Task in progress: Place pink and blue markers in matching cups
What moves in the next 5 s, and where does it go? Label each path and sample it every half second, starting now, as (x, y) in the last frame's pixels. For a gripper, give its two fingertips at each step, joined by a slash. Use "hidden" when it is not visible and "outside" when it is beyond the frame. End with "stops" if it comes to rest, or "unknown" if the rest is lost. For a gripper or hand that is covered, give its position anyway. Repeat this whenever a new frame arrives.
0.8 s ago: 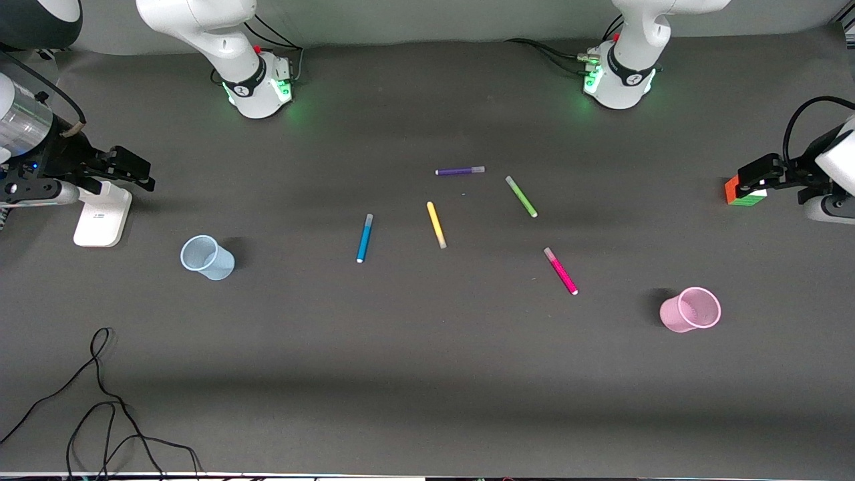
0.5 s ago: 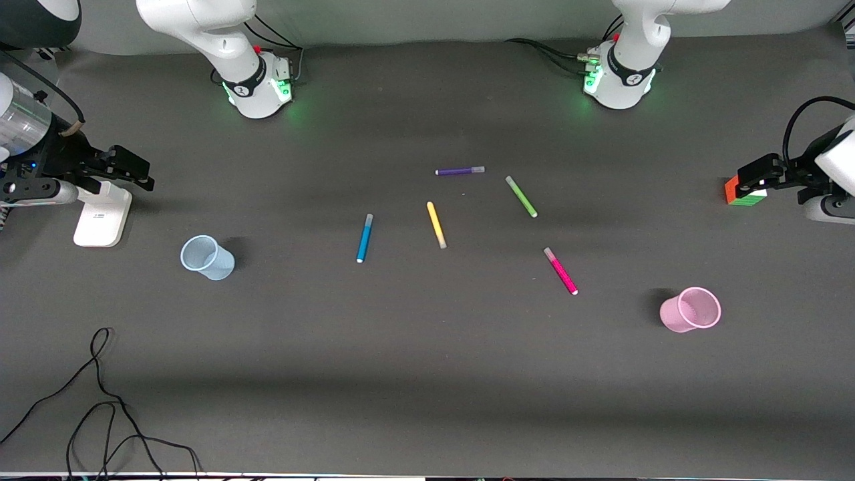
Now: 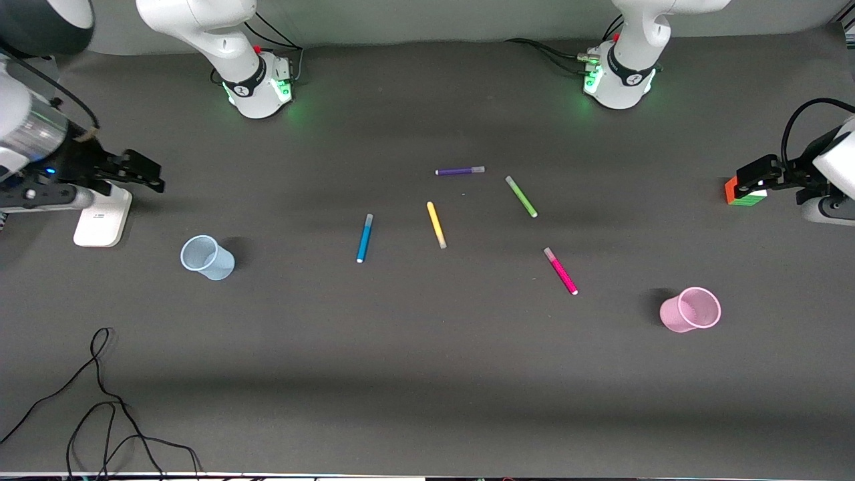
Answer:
blue marker: (365, 238) (365, 238) (365, 238) (365, 238) (365, 238) (367, 238) (356, 240) (312, 248) (255, 257) (197, 266) (191, 264)
robot's left gripper: (738, 193)/(796, 199) (737, 193)/(795, 199) (737, 195)/(794, 201) (697, 193)/(751, 193) (612, 190)/(661, 178) (573, 231)/(610, 214) (550, 254)/(582, 238) (546, 263)/(575, 247) (545, 262)/(569, 250) (554, 260)/(559, 257) (573, 264)/(579, 260)
robot's right gripper: (115, 191)/(163, 188) (234, 213)/(275, 214) (311, 234)/(346, 239) (337, 245)/(370, 251) (348, 251)/(376, 257) (359, 254)/(367, 255) (356, 257)/(362, 258) (281, 264)/(288, 266) (183, 270)/(191, 270) (171, 284)/(179, 284) (181, 276)/(188, 275)

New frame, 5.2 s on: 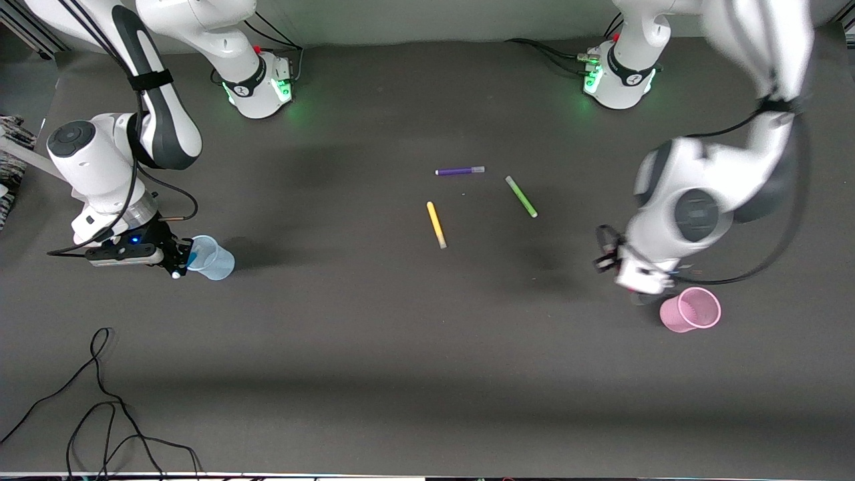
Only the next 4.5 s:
blue marker: (188, 262) (191, 259) (197, 260) (204, 260) stops
pink marker: hidden (729, 253) (715, 270) (700, 288) (690, 305) stops
robot's left gripper: (613, 260)/(620, 257) (722, 235)/(731, 234) (702, 257)/(710, 257) (696, 272)/(703, 272) (696, 283)/(718, 281) (738, 290)/(786, 287) (746, 232)/(802, 231) (724, 203)/(783, 205) stops
robot's right gripper: (176, 273)/(183, 273) (177, 271)/(185, 271) (169, 271)/(193, 270) (157, 271)/(196, 268) (125, 262)/(169, 258) (84, 222)/(136, 216) (83, 209)/(134, 202) (93, 209)/(142, 202) (84, 209)/(134, 202) (82, 208)/(132, 203)

